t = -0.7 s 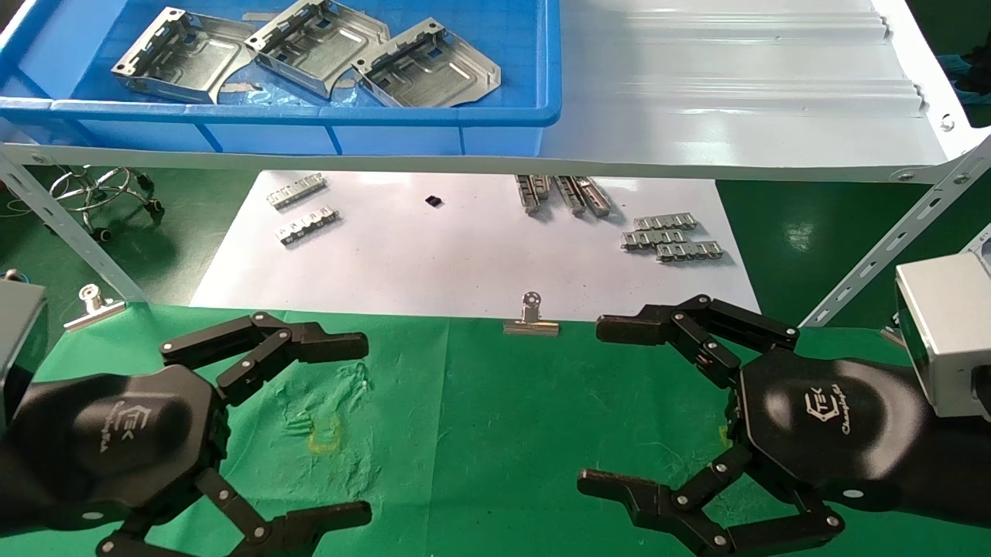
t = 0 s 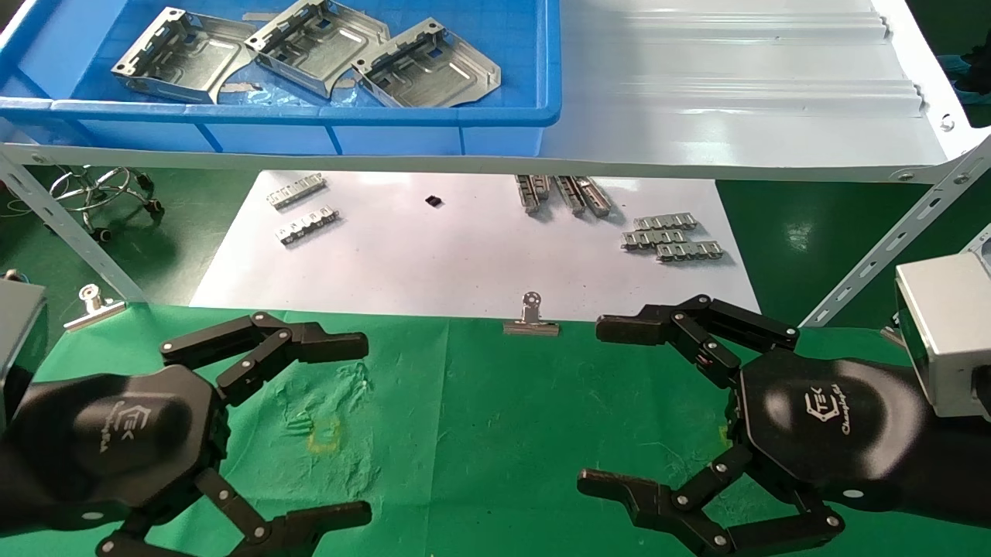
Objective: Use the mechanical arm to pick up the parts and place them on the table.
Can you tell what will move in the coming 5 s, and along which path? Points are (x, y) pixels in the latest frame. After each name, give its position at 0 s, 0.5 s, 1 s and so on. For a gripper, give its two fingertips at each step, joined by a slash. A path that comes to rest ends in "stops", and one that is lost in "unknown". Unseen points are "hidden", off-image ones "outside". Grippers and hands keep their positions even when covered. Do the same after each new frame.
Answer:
stamped metal bracket: (429, 67) (429, 67) (429, 67) (429, 67) (429, 67) (429, 67) (429, 62) (420, 56) (426, 42) (389, 85) (353, 128)
robot's left gripper: (336, 512)/(340, 376) (381, 337)/(361, 243) (408, 150)/(370, 83) (429, 70)/(385, 16) (424, 59)/(378, 9) (420, 74)/(377, 27) (413, 75)/(382, 43) (400, 53)/(387, 39) (391, 18)/(384, 11) outside (341, 79)/(337, 66)
robot's right gripper: (539, 487)/(552, 340) (533, 478)/(546, 345) (521, 448)/(531, 365) (517, 417)/(520, 390) (517, 407)/(518, 399) stops

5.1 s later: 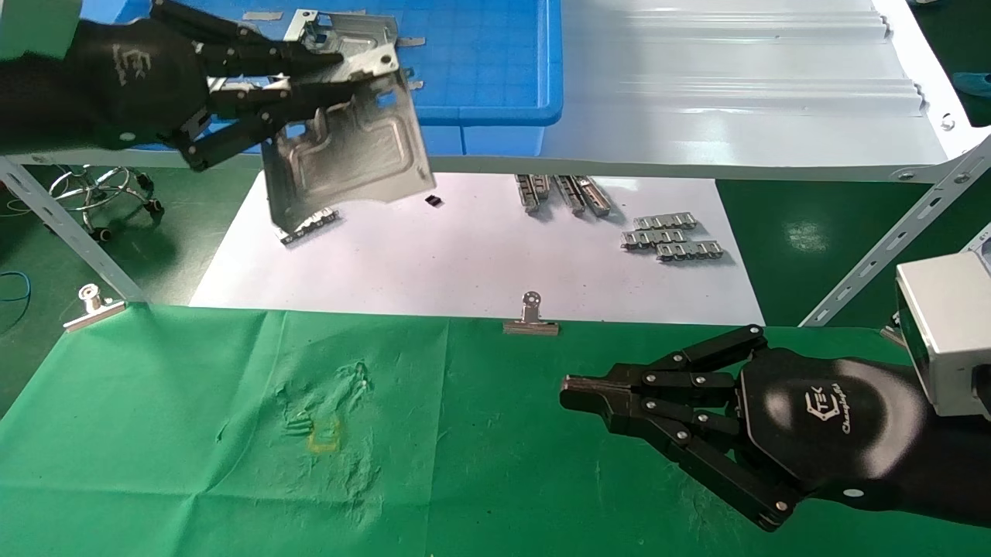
stamped metal bracket: (345, 136) (309, 355) (300, 446) (310, 452) stops
robot's left gripper: (327, 109)/(324, 95) (299, 322)/(299, 309) (299, 444)/(301, 432) (312, 436)/(314, 426) (315, 425)/(317, 415) (311, 439)/(315, 412) (320, 473)/(325, 408) (336, 476)/(338, 387) (344, 478)/(345, 376) (341, 497)/(343, 375) (331, 530)/(338, 387)
robot's right gripper: (517, 407)/(518, 399) (517, 407)/(518, 399) (517, 407)/(518, 399) (517, 407)/(518, 399) (517, 407)/(518, 399) (517, 407)/(518, 399) (517, 408)/(519, 398) (518, 426)/(523, 381) (526, 461)/(537, 355) (537, 483)/(550, 342) (539, 486)/(552, 339)

